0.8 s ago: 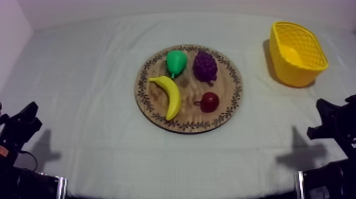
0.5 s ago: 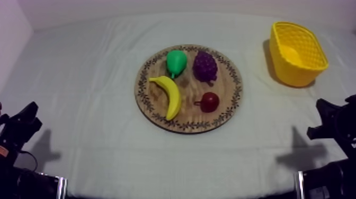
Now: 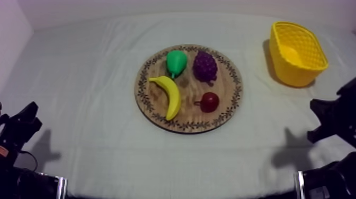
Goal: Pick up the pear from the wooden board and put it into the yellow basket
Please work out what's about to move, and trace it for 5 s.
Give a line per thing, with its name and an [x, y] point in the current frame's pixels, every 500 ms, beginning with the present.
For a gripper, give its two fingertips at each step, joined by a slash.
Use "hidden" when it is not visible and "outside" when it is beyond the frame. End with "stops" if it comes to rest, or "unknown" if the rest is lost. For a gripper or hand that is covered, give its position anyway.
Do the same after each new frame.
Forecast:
green toy pear: [176, 62] [176, 62] [176, 62] [176, 62] [176, 62] [177, 62] [179, 63] [180, 60] [198, 23] [251, 8] [301, 9]
robot's right gripper: [316, 102]/[316, 102] [301, 49]/[301, 49] outside outside [165, 18]/[195, 11] [165, 53]/[193, 45] [167, 65]/[192, 57] [167, 64]/[187, 56] [178, 32]/[202, 24] outside [295, 6]/[315, 9]

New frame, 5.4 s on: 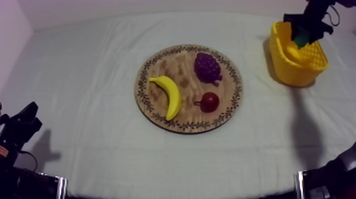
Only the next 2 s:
green toy pear: [302, 36] [299, 68] stops
robot's right gripper: [291, 36]/[310, 37] [293, 32]/[322, 35] [324, 8]/[338, 13] [342, 36]/[346, 37] [333, 93]/[333, 93]

